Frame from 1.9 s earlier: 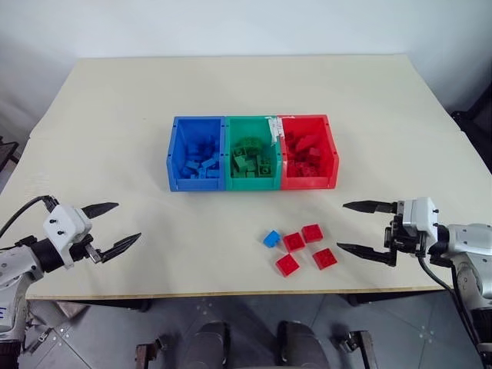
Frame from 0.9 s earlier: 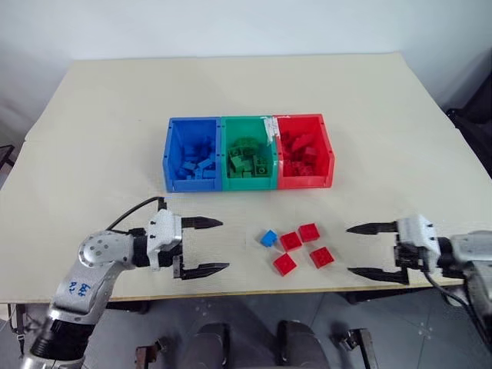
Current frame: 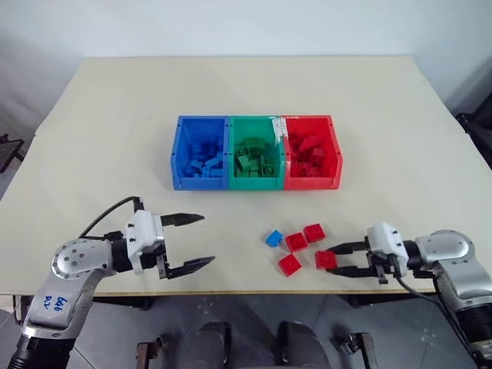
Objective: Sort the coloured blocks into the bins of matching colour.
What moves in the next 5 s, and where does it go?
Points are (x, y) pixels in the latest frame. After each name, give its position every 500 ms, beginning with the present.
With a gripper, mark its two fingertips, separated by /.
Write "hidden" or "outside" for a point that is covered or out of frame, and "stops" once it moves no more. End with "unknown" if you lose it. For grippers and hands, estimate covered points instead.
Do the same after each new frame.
red block: (325, 260) (317, 145) (304, 149) (292, 153) stops
red block: (314, 233) (313, 233) (312, 233) (311, 232) (311, 232) (309, 230) (315, 171) (307, 157) (303, 157) stops
left gripper: (204, 218)/(215, 257) (181, 198)/(201, 231) (199, 205)/(213, 240) (217, 211)/(224, 249) (211, 215)/(219, 253) (200, 217)/(211, 254) (187, 208)/(204, 242) (175, 205)/(194, 238) (197, 207)/(210, 242) (203, 220)/(213, 258) (193, 226)/(205, 264)
right gripper: (325, 251)/(325, 270) (324, 142)/(311, 154) (359, 181)/(345, 203) (394, 219)/(379, 252) (336, 217)/(335, 251) (315, 222)/(314, 241) (326, 166)/(318, 179) (325, 136)/(307, 158) (374, 192)/(362, 223) (324, 215)/(326, 250) (292, 228)/(296, 252)

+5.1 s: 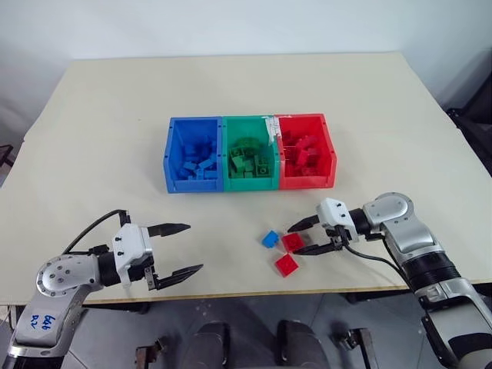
red block: (292, 242) (305, 180) (311, 142) (311, 145) stops
red block: (286, 265) (284, 264) (286, 266) (284, 264) (285, 265) (287, 266) (284, 266) (296, 214) (311, 139) (311, 165) (307, 162)
left gripper: (191, 226)/(204, 264) (191, 221)/(205, 258) (171, 210)/(191, 245) (184, 220)/(197, 258) (208, 232)/(211, 275) (192, 242)/(198, 284) (191, 242)/(198, 284) (194, 218)/(208, 256) (184, 194)/(204, 227) (186, 206)/(202, 240) (194, 214)/(204, 251)
right gripper: (288, 231)/(292, 252) (312, 176)/(301, 191) (321, 129)/(301, 155) (352, 201)/(348, 237) (361, 229)/(362, 267) (284, 243)/(299, 284) (282, 257)/(290, 274) (301, 207)/(297, 224) (320, 137)/(307, 149) (341, 163)/(326, 193) (358, 205)/(352, 242)

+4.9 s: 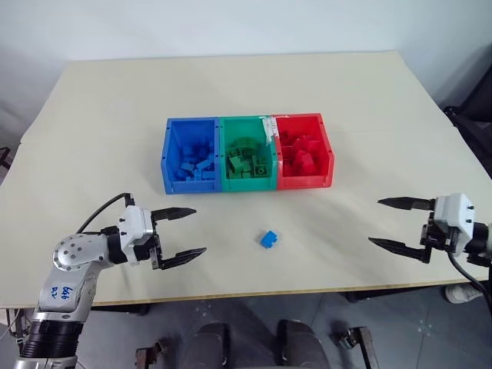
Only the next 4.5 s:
red block: (313, 146) (316, 147) (315, 147) (315, 147) (320, 147) (322, 148) (323, 148) (322, 148) (320, 147) (315, 146)
blue block: (268, 239) (271, 239) (269, 240) (234, 228) (238, 227) (239, 227) (239, 229) (229, 211) (212, 181) (196, 158)
left gripper: (197, 211)/(207, 248) (184, 228)/(195, 264) (181, 226)/(196, 262) (176, 218)/(194, 252) (188, 213)/(203, 246) (223, 212)/(234, 245) (238, 219)/(246, 241) (226, 194)/(239, 213) (205, 150)/(227, 171) (175, 131)/(199, 155)
right gripper: (377, 201)/(368, 238) (278, 218)/(288, 254) (271, 231)/(273, 245) (258, 221)/(260, 224) (320, 216)/(319, 250) (349, 224)/(344, 266) (352, 227)/(345, 270) (350, 214)/(340, 257) (348, 195)/(333, 234) (347, 181)/(328, 217)

